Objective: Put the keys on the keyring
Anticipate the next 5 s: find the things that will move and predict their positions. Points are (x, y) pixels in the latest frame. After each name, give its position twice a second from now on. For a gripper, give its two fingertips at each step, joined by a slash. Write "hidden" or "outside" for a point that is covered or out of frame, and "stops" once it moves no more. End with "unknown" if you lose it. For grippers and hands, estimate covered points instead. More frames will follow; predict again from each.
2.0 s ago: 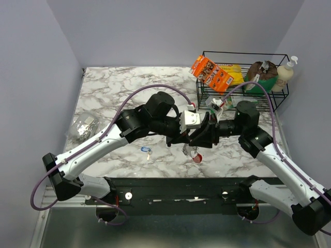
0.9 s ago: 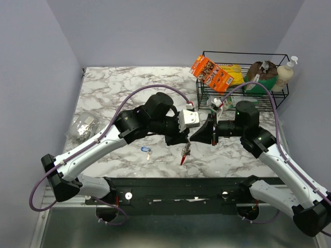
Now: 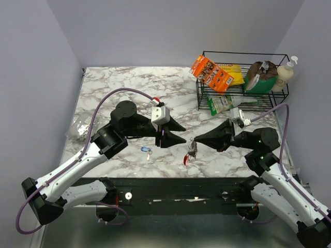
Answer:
red-handled metal keyring holder with keys: (190, 152) (193, 153) (194, 148) (192, 154) (191, 161) (191, 161) (191, 161) (194, 162) (192, 158) stops
robot's left gripper: (186, 131)/(187, 140) (191, 132)/(191, 138) (190, 133)/(190, 139) (187, 137)/(186, 143) (184, 140)/(182, 147) (186, 136)/(186, 146) (186, 120)/(191, 126) (183, 132)/(188, 130) (184, 146)/(187, 145) (187, 149)/(188, 148) (185, 151)/(187, 149)
robot's right gripper: (195, 137)/(195, 137) (197, 138)/(197, 138) (195, 134)/(195, 134) (193, 141)/(193, 141) (195, 149)/(195, 149) (196, 151)/(196, 151) (196, 151)/(196, 151) (195, 150)/(195, 150) (194, 148)/(194, 148) (193, 146)/(193, 146) (193, 146)/(193, 146)

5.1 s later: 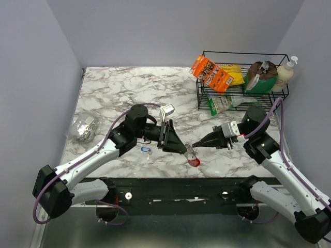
red-handled metal keyring holder with keys: (191, 156) (191, 158) (190, 156) (190, 157) (189, 157) (187, 151) (183, 149) (185, 152) (192, 151) (192, 151) (191, 154)
robot's left gripper: (185, 151)/(187, 150) (188, 148)/(189, 146) (188, 149)/(189, 147) (191, 146)/(191, 144) (192, 146)/(192, 144) (178, 135)/(184, 132) (170, 137)/(178, 135) (169, 136)/(177, 135) (176, 132)/(184, 132) (186, 135)/(186, 135) (185, 139)/(185, 139)
robot's right gripper: (193, 146)/(193, 146) (193, 146)/(193, 146) (193, 146)/(193, 146) (193, 146)/(193, 146) (194, 147)/(194, 147) (190, 144)/(190, 144) (187, 142)/(187, 142) (203, 138)/(203, 137) (204, 133)/(217, 135) (203, 149)/(203, 149) (206, 155)/(206, 155)

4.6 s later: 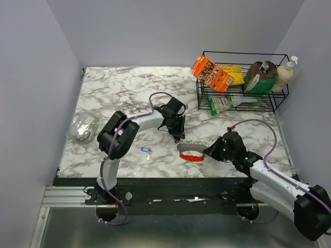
red-handled metal keyring holder with keys: (192, 151) (191, 154) (190, 158) (190, 160) (193, 161) stops
robot's left gripper: (184, 137)/(184, 137) (185, 142)/(185, 142) (178, 159)/(178, 159) (180, 164)/(180, 164) (184, 163)/(185, 162) (176, 149)/(182, 149) (177, 145)/(184, 144) (176, 146)/(183, 146) (179, 142)/(186, 142) (183, 140)/(190, 140) (186, 141)/(191, 141)
robot's right gripper: (204, 151)/(204, 151) (205, 153)/(205, 153) (198, 143)/(198, 143) (202, 141)/(202, 141) (204, 144)/(204, 144) (196, 141)/(196, 141) (189, 144)/(189, 144) (195, 142)/(195, 142) (196, 141)/(197, 141) (195, 143)/(200, 144) (192, 142)/(196, 142)

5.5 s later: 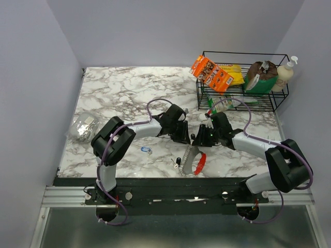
robot's left gripper: (187, 143)/(190, 143) (189, 145)/(191, 144) (189, 146)/(191, 145) (191, 145)/(191, 145) (189, 143)/(189, 143) (188, 136)/(188, 136) (184, 135)/(184, 135) (183, 141)/(183, 141) (176, 139)/(184, 137) (157, 134)/(165, 132) (156, 135)/(164, 133)
robot's right gripper: (192, 144)/(196, 145) (193, 145)/(196, 145) (193, 145)/(196, 145) (193, 145)/(196, 145) (192, 139)/(196, 139) (192, 135)/(195, 135) (190, 135)/(193, 134) (193, 137)/(197, 136) (188, 139)/(192, 138) (180, 141)/(185, 140) (183, 142)/(185, 142)

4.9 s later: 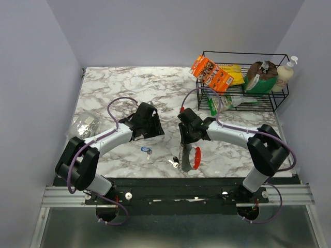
red-handled metal keyring holder with keys: (189, 157) (190, 155) (190, 152) (187, 151) (182, 153) (179, 151) (180, 152) (181, 152) (181, 149) stops
robot's left gripper: (156, 135)/(164, 133) (156, 135)/(163, 133) (155, 128)/(163, 128) (165, 125)/(170, 127) (175, 126)/(177, 129) (176, 135)/(177, 139) (179, 140)/(180, 144) (179, 140)/(179, 143) (178, 142)/(178, 149) (180, 142)/(181, 148) (178, 136)/(181, 143)
robot's right gripper: (182, 142)/(186, 141) (185, 141)/(185, 141) (187, 133)/(187, 133) (183, 138)/(183, 138) (180, 142)/(180, 142) (180, 145)/(180, 145) (179, 144)/(179, 144) (180, 143)/(180, 143) (181, 139)/(181, 139) stops

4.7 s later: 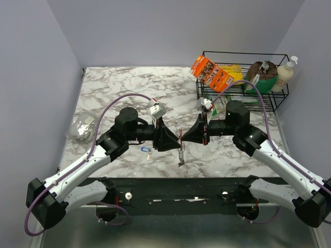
red-handled metal keyring holder with keys: (181, 146) (181, 148) (180, 149) (180, 151) (180, 155) (181, 156) (180, 156) (181, 156) (182, 156) (182, 157) (183, 153)
robot's left gripper: (179, 139)/(181, 145) (180, 135)/(182, 142) (182, 138)/(182, 139) (182, 138)/(183, 140) (182, 137)/(183, 139) (182, 139)/(183, 140) (180, 137)/(182, 143) (177, 143)/(177, 152) (180, 140)/(180, 147) (182, 142)/(182, 147) (184, 146)/(184, 146)
robot's right gripper: (181, 138)/(181, 138) (181, 139)/(181, 139) (181, 141)/(181, 141) (181, 143)/(181, 143) (181, 143)/(181, 143) (181, 143)/(181, 143) (182, 142)/(182, 142) (182, 144)/(182, 144) stops

